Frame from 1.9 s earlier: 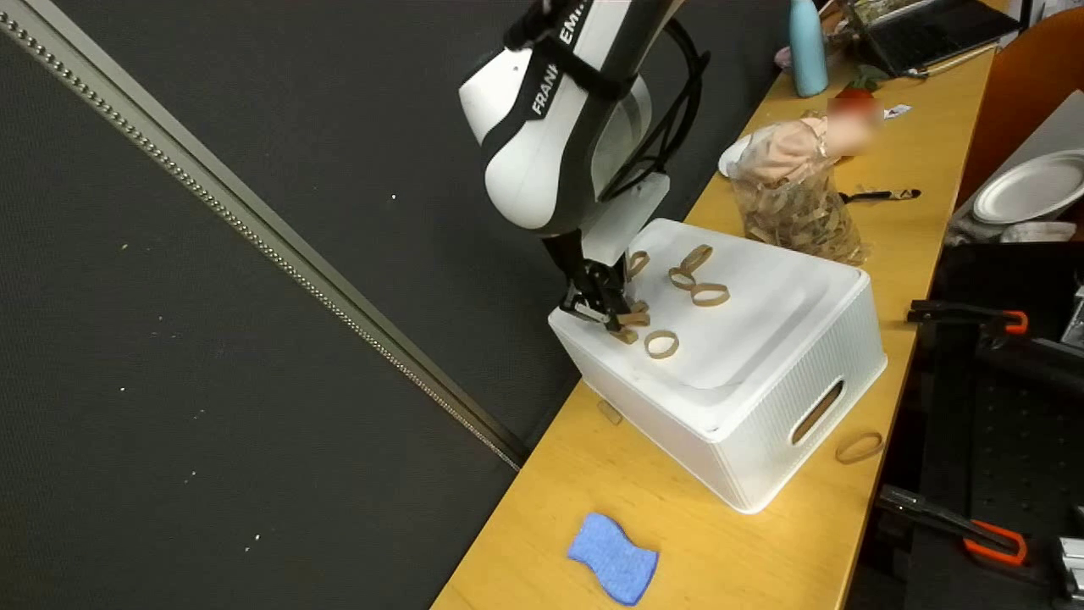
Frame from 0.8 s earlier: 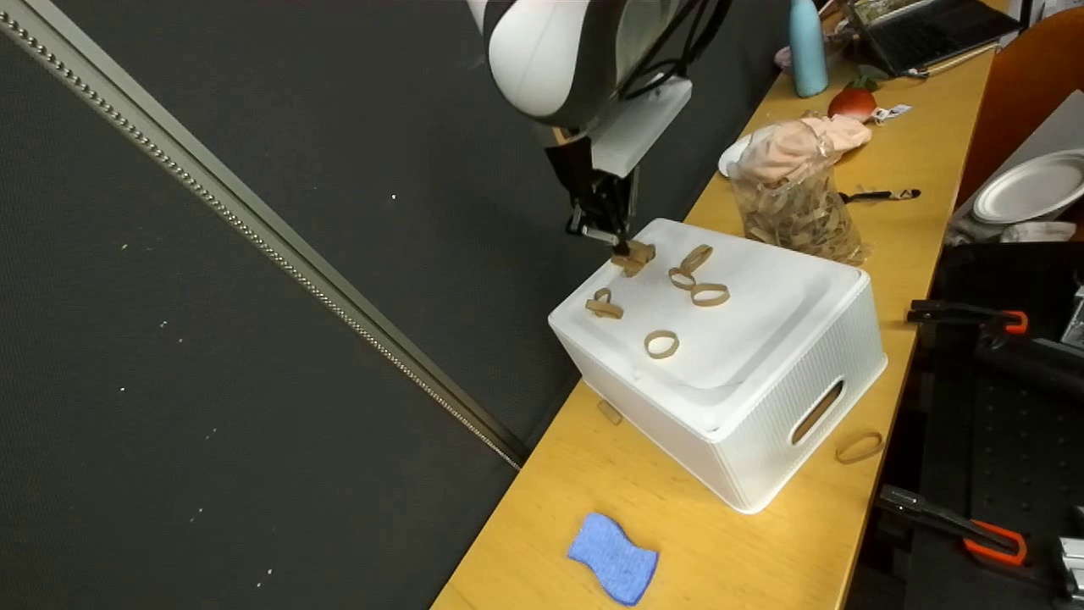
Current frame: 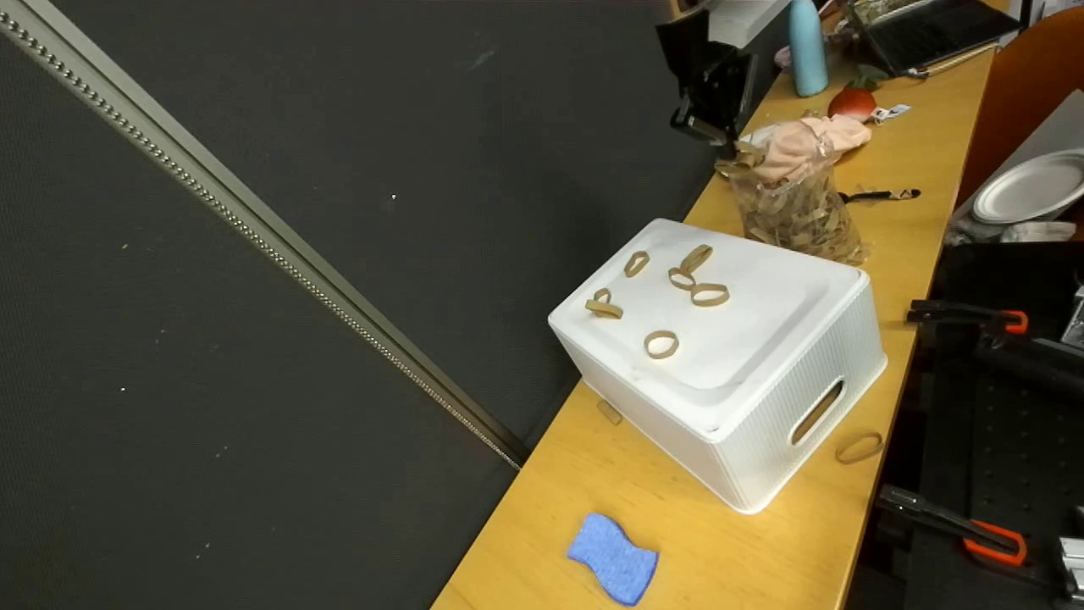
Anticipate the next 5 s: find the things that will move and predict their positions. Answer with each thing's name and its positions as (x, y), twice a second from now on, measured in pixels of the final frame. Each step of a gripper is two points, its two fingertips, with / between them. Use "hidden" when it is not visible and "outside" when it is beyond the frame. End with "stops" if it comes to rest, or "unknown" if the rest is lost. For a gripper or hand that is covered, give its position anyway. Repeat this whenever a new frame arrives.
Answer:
tan rubber band bundle: (739, 161) (777, 147) (786, 154) (782, 171) (777, 188) hidden hidden hidden hidden hidden hidden
gripper: (730, 154)/(729, 155) (772, 141)/(771, 143) (802, 134)/(800, 135) (824, 121)/(800, 144) (818, 102)/(773, 147) (753, 121)/(711, 169) (712, 180)/(676, 228) (698, 240)/(667, 284) (689, 264)/(660, 306) (679, 279)/(666, 298) (672, 279)/(672, 280)

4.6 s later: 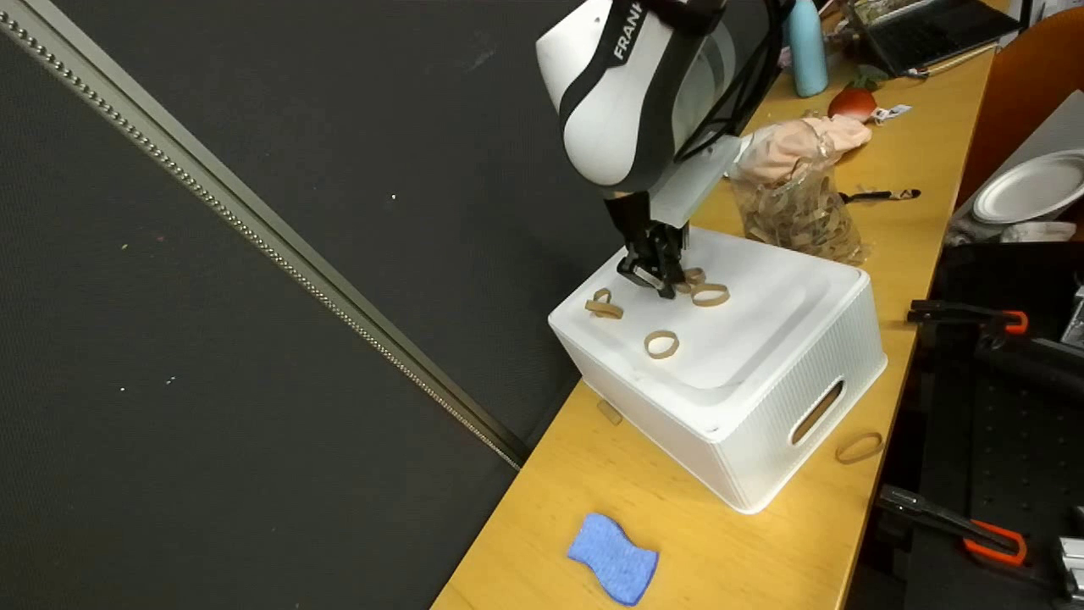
gripper: (678, 281)/(668, 295) (671, 277)/(670, 277) (670, 266)/(670, 266) (694, 272)/(693, 272) (696, 275)/(693, 278) (706, 261)/(686, 289) (719, 250)/(689, 292) (715, 257)/(688, 296) (716, 267)/(695, 297) (710, 279)/(703, 289) (702, 279)/(701, 281)

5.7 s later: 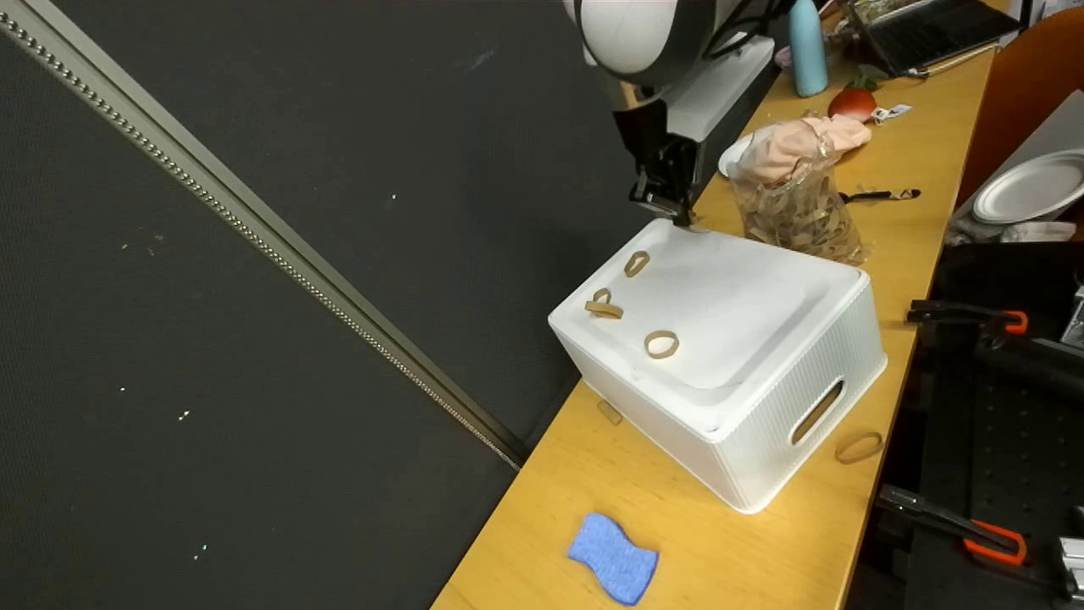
tan rubber band: (684, 220) (734, 167) (775, 153) (780, 160) (766, 168) (762, 155) hidden hidden hidden hidden hidden
tan rubber band: (681, 222) (729, 165) (770, 152) (776, 158) (762, 166) (759, 153) hidden hidden hidden hidden hidden
tan rubber band: (691, 222) (743, 171) (783, 158) (787, 163) (774, 169) (769, 158) hidden hidden hidden hidden hidden
gripper: (686, 219)/(685, 221) (743, 167)/(741, 169) (791, 148)/(788, 150) (783, 154)/(781, 156) (771, 162)/(769, 164) (768, 149)/(767, 151) (771, 144)/(762, 151) (777, 134)/(743, 163) (735, 127)/(692, 164) (664, 179)/(629, 216) (628, 235)/(596, 272)

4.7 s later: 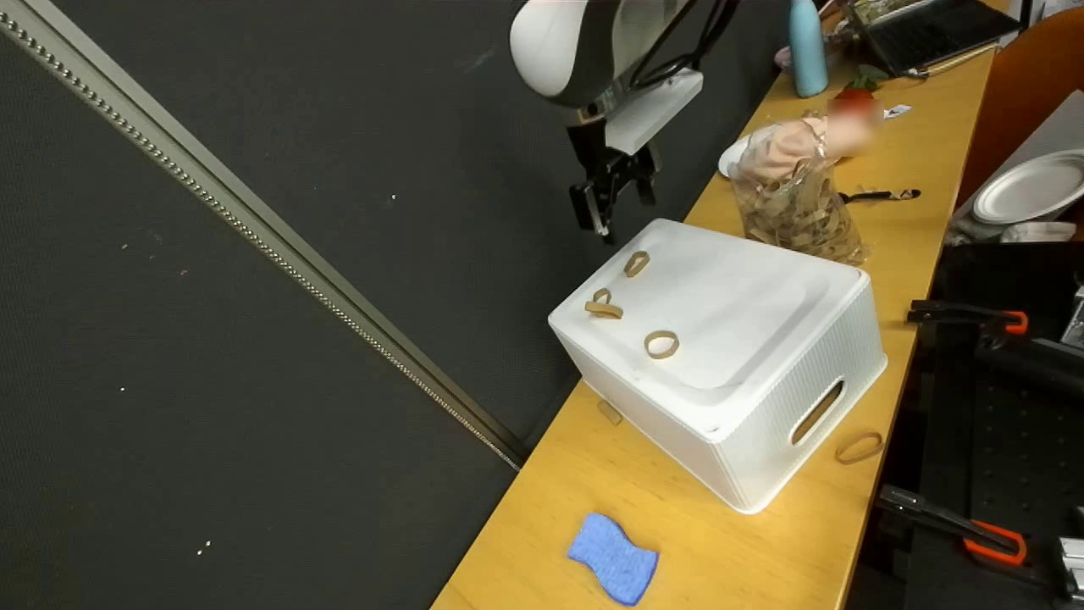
tan rubber band: (605, 308) (605, 308) (605, 308) (603, 314) (602, 319) (603, 319) (604, 317) (612, 308) (613, 303) (639, 246) (680, 198)
tan rubber band: (601, 302) (601, 302) (601, 302) (601, 302) (601, 302) (601, 302) (602, 303) (606, 305) (605, 303) (628, 246) (666, 198)
gripper: (649, 205)/(615, 242) (622, 244)/(590, 281) (608, 268)/(577, 307) (626, 259)/(595, 297) (626, 271)/(595, 310) (625, 282)/(595, 323) (625, 291)/(599, 326) (616, 301)/(608, 314) (612, 304)/(611, 306) (620, 256)/(618, 258) (677, 196)/(676, 198)

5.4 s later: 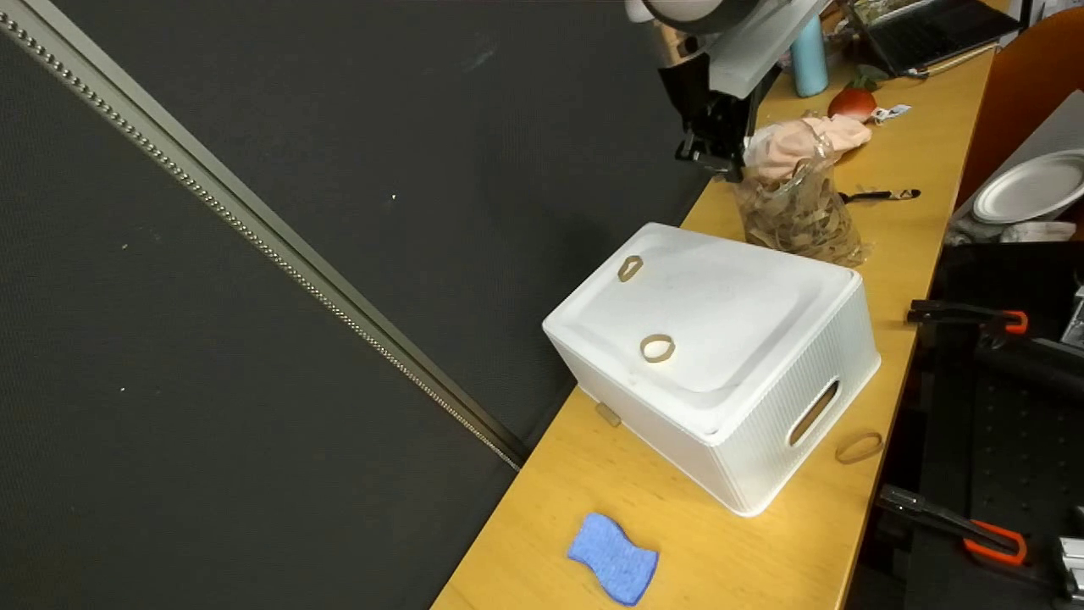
tan rubber band: (742, 181) (758, 178) (775, 175) (787, 175) (786, 183) hidden hidden hidden hidden hidden hidden
tan rubber band: (730, 181) (748, 178) (765, 175) (778, 175) (772, 186) hidden hidden hidden hidden hidden hidden
gripper: (738, 175)/(737, 178) (780, 156)/(779, 158) (795, 148)/(793, 150) (793, 160)/(783, 171) (783, 136)/(747, 171) (708, 133)/(664, 169) (674, 198)/(636, 232) (655, 229)/(621, 262) (641, 249)/(612, 279) (634, 260)/(623, 271) (628, 264)/(627, 264)

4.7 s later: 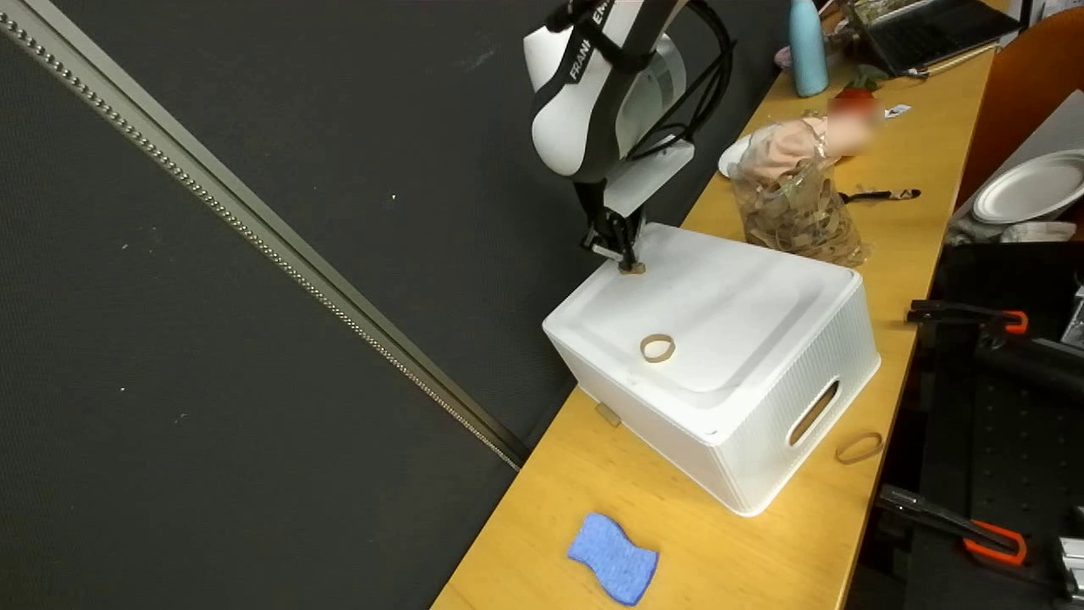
tan rubber band: (632, 268) (624, 272) (616, 276) (628, 312) (640, 339) (648, 340) (655, 341) (658, 343) (660, 343) (660, 321) (672, 259)
tan rubber band: (657, 347) (657, 347) (657, 347) (657, 347) (657, 347) (657, 347) (657, 347) (657, 347) (657, 346) (660, 326) (671, 264)
gripper: (631, 264)/(627, 268) (624, 262)/(623, 262) (614, 271)/(614, 272) (627, 318)/(627, 318) (637, 333)/(637, 334) (657, 328)/(646, 345) (664, 329)/(651, 350) (668, 333)/(655, 352) (662, 342)/(661, 343) (656, 321)/(655, 323) (680, 245)/(679, 247)

